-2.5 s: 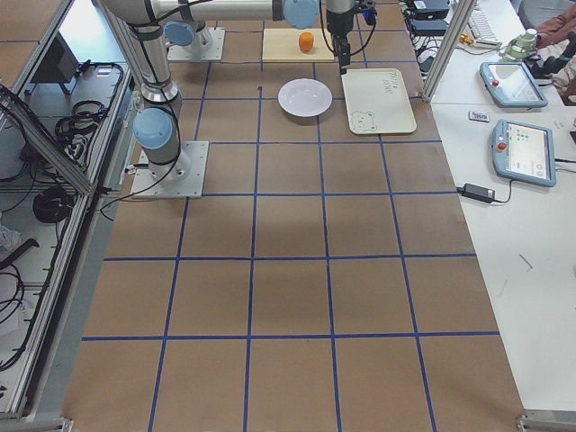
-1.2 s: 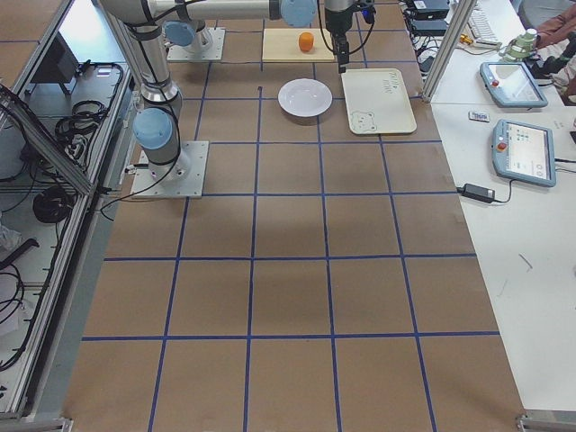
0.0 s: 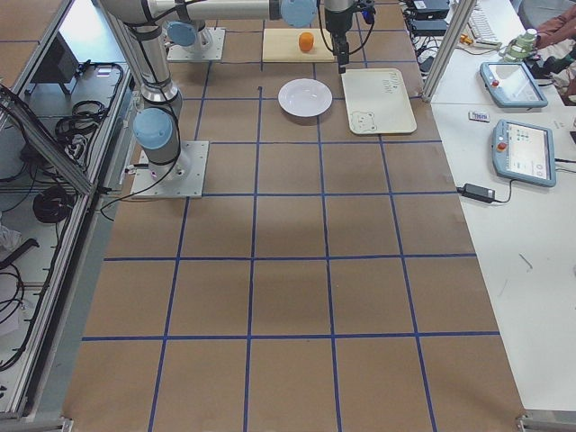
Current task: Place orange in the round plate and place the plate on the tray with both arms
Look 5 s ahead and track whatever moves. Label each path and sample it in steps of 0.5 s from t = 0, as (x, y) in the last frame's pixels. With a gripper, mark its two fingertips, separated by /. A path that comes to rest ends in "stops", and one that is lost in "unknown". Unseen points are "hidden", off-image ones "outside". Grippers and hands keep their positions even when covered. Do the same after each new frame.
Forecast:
orange: (306, 41) (306, 41) (306, 41) (306, 43) (305, 59) (305, 74) (305, 89) (309, 97) (309, 97) hidden hidden
left gripper: outside outside outside (310, 49)/(308, 41) (310, 64)/(307, 57) (310, 80)/(306, 72) (311, 94)/(306, 86) (313, 100)/(308, 93) outside outside outside
right gripper: (342, 73)/(340, 66) (342, 73)/(340, 66) (342, 73)/(340, 66) (342, 73)/(340, 66) (342, 73)/(340, 65) (341, 72)/(340, 65) (341, 72)/(339, 65) (341, 73)/(340, 66) (343, 76)/(341, 68) (335, 87)/(335, 80) (324, 104)/(323, 96)

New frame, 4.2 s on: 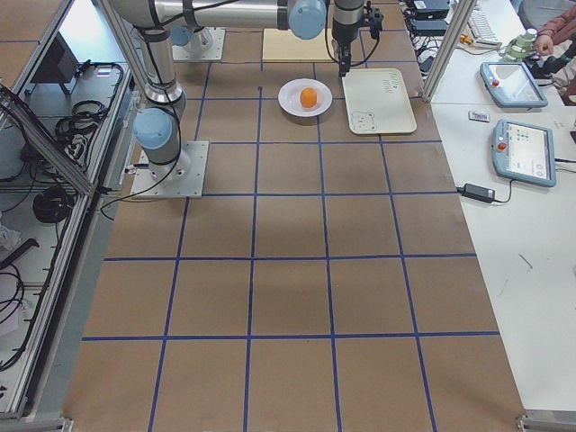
white round plate: (305, 97) (305, 97) (305, 97) (305, 97) (305, 97) (305, 97) (307, 94) (312, 89) (325, 88) (348, 92) (370, 95)
right gripper: (343, 77)/(342, 69) (331, 93)/(330, 86) (319, 110)/(318, 102) (308, 125)/(308, 116) (306, 123)/(306, 116) (304, 121)/(304, 115) (305, 118)/(305, 113) (309, 112)/(309, 108) (323, 110)/(323, 107) (346, 114)/(346, 110) (369, 117)/(369, 113)

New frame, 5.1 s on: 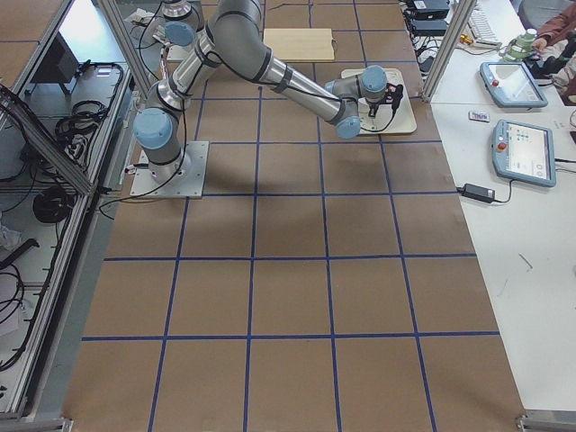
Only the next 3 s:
right gripper: (372, 117)/(372, 113) (374, 122)/(374, 116) (374, 122)/(373, 114) (364, 106)/(364, 98) (350, 89)/(350, 81) (339, 77)/(339, 70) (339, 79)/(339, 71)

